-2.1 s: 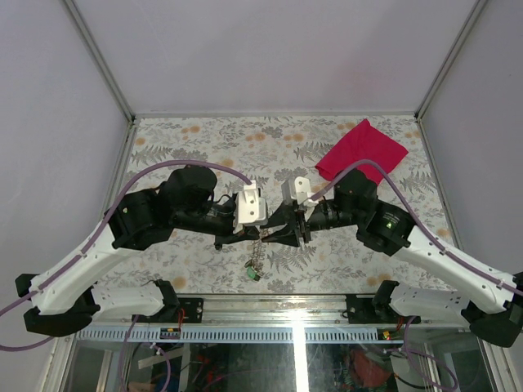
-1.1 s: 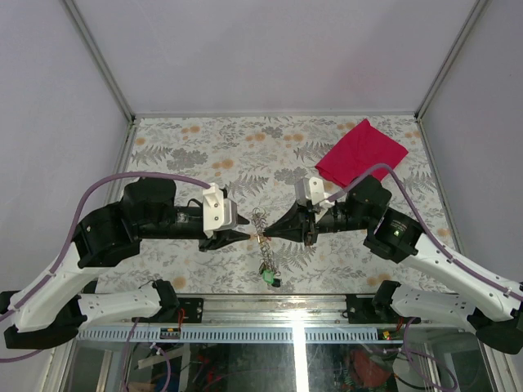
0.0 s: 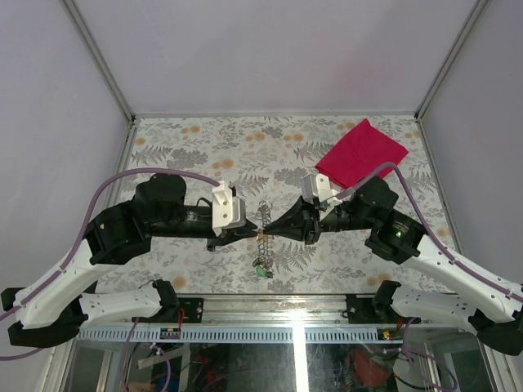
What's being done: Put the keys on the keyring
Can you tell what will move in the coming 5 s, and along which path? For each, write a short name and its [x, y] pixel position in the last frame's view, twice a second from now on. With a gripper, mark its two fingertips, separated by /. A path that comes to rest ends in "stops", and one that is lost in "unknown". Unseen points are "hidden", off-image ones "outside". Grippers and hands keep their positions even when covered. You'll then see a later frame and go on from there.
metal keyring with tagged keys: [265, 237] [267, 235] [269, 234] [268, 231] [267, 229] [267, 230] [268, 231] [267, 237] [258, 245] [254, 247] [255, 248]
robot's left gripper: [259, 230]/[259, 234] [259, 232]/[259, 233] [262, 230]/[263, 231] [258, 221]/[259, 226] [261, 214]/[263, 225] [266, 218]/[267, 225] [269, 223]/[269, 224] [267, 235]/[267, 236] [254, 241]/[254, 242] stops
robot's right gripper: [264, 230]/[264, 230] [267, 230]/[267, 230] [269, 222]/[269, 222] [269, 216]/[269, 216] [269, 217]/[269, 217] [269, 217]/[269, 217] [269, 217]/[269, 217] [284, 225]/[285, 214] [268, 240]/[268, 231] [257, 242]/[257, 233] [254, 241]/[253, 236]

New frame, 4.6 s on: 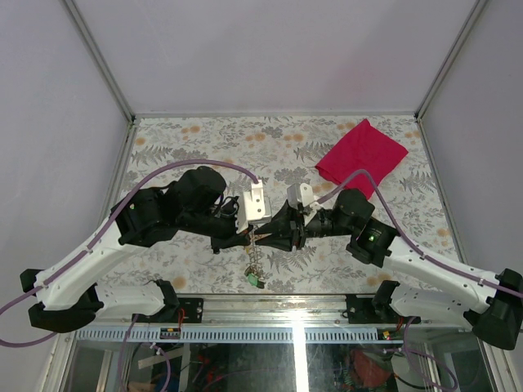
metal keyring with tagged keys: [254, 247] [255, 248] [256, 247] [256, 246] [259, 246] [261, 246] [263, 244] [266, 239] [269, 235] stops
robot's left gripper: [251, 242]/[251, 243] [251, 242]/[251, 243] [251, 242]/[251, 243] [250, 240]/[250, 246] [252, 240]/[253, 248] [255, 241]/[255, 244] [256, 240]/[256, 241] [261, 236]/[261, 237] [265, 231]/[265, 234] [261, 219]/[263, 232] [268, 221]/[269, 229]
robot's right gripper: [255, 242]/[255, 233] [254, 241]/[253, 236] [253, 240]/[253, 239] [254, 239]/[254, 239] [258, 239]/[258, 239] [259, 239]/[259, 239] [260, 236]/[260, 236] [268, 228]/[268, 228] [271, 220]/[271, 220] stops

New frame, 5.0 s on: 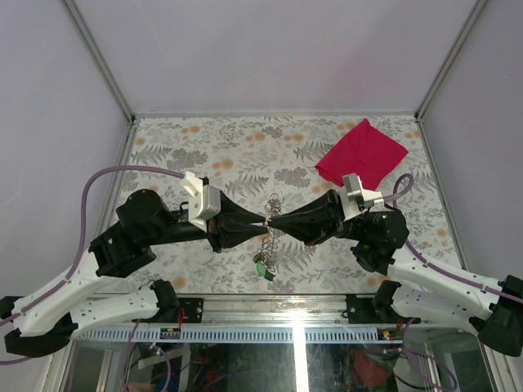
metal keyring with tagged keys: [271, 234] [272, 235] [266, 238] [256, 246] [254, 249] [253, 249] [255, 250] [259, 250] [264, 248] [268, 245] [268, 241]
robot's left gripper: [268, 221]/[269, 229] [270, 225]/[270, 226] [267, 232]/[267, 233] [254, 235]/[254, 236] [254, 241]/[255, 242] [253, 242]/[254, 242] [253, 239]/[254, 243] [247, 235]/[248, 245] [253, 241]/[254, 243] [257, 239]/[257, 240] [263, 239]/[263, 240]
robot's right gripper: [269, 220]/[269, 220] [269, 222]/[269, 222] [278, 231]/[277, 221] [266, 240]/[266, 231] [257, 240]/[256, 231] [255, 242]/[255, 238] [256, 241]/[256, 241] [259, 239]/[259, 239] [260, 238]/[260, 238] [264, 234]/[264, 234] [266, 228]/[266, 228]

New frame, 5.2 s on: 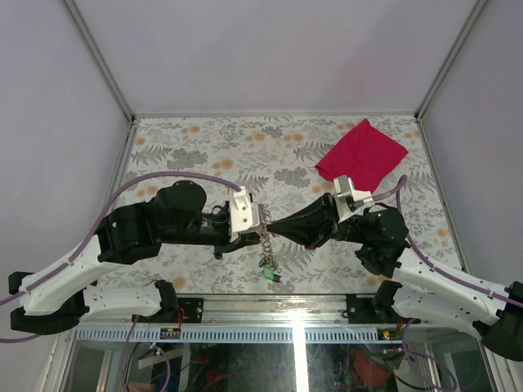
metal keyring with tagged keys: [266, 238] [262, 236] [264, 237] [266, 237] [265, 242] [262, 250] [259, 251] [256, 252] [259, 250] [261, 249] [255, 246]
robot's left gripper: [261, 240]/[261, 242] [249, 222]/[252, 233] [266, 223]/[268, 234] [270, 228]/[271, 232] [272, 232]/[272, 233] [264, 239]/[264, 240] [260, 240]/[260, 241] [258, 239]/[258, 240] [257, 240]/[257, 241] [257, 240]/[257, 241] [257, 233]/[257, 236]
robot's right gripper: [269, 225]/[269, 225] [269, 226]/[269, 226] [268, 227]/[268, 227] [268, 227]/[268, 227] [273, 231]/[273, 230] [278, 239]/[277, 230] [269, 243]/[268, 233] [262, 246]/[261, 237] [258, 242]/[258, 238] [258, 240]/[258, 240] [260, 235]/[260, 235]

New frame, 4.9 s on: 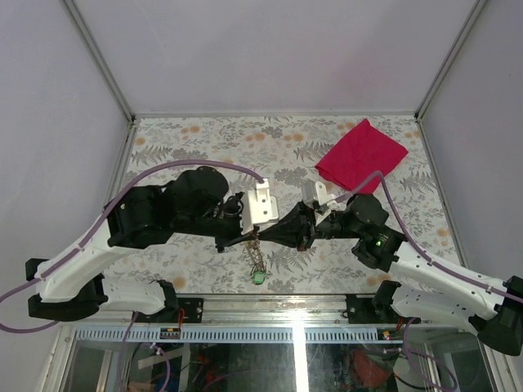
metal keyring with tagged keys: [254, 247] [261, 240] [277, 238] [286, 240] [287, 242] [285, 244] [283, 246] [271, 241] [268, 233] [267, 222] [266, 212]
robot's left gripper: [257, 234]/[258, 237] [249, 228]/[250, 235] [256, 224]/[257, 231] [248, 210]/[258, 231] [257, 207]/[273, 236] [265, 198]/[283, 229] [279, 207]/[289, 227] [284, 219]/[286, 223] [277, 220]/[279, 224] [267, 214]/[269, 217] [247, 196]/[250, 198]
robot's right gripper: [259, 235]/[259, 235] [263, 230]/[263, 230] [276, 222]/[276, 222] [287, 224]/[287, 224] [288, 231]/[288, 231] [286, 232]/[286, 232] [284, 232]/[284, 232] [283, 232]/[283, 232] [291, 232]/[290, 223] [312, 211]/[321, 195] [328, 211]/[355, 200]

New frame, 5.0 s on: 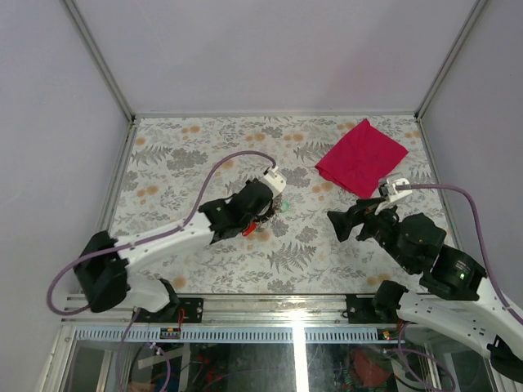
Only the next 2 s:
metal keyring with tagged keys: [266, 212] [280, 177] [280, 168] [274, 164] [272, 163]
robot's left gripper: [246, 195]/[249, 198] [252, 169]/[255, 171] [250, 151]/[254, 156] [237, 133]/[261, 147] [204, 176]/[235, 179]
robot's right gripper: [329, 212]/[356, 200] [344, 215]/[373, 206] [333, 222]/[361, 213] [335, 224]/[364, 217] [355, 222]/[384, 215]

